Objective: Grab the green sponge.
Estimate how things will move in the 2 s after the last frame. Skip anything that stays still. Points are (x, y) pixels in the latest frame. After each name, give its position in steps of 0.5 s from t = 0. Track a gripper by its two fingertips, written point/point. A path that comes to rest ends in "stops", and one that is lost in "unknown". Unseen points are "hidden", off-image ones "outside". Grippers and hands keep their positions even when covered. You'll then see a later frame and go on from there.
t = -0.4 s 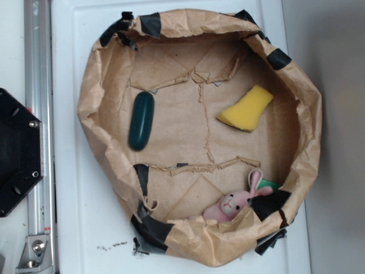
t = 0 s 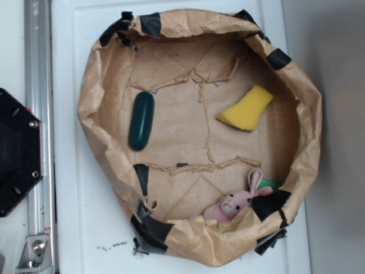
robot gripper: outside (119, 179)/(112, 114) (202, 148)/(189, 98) (240, 148)/(230, 104) (249, 168)/(246, 124)

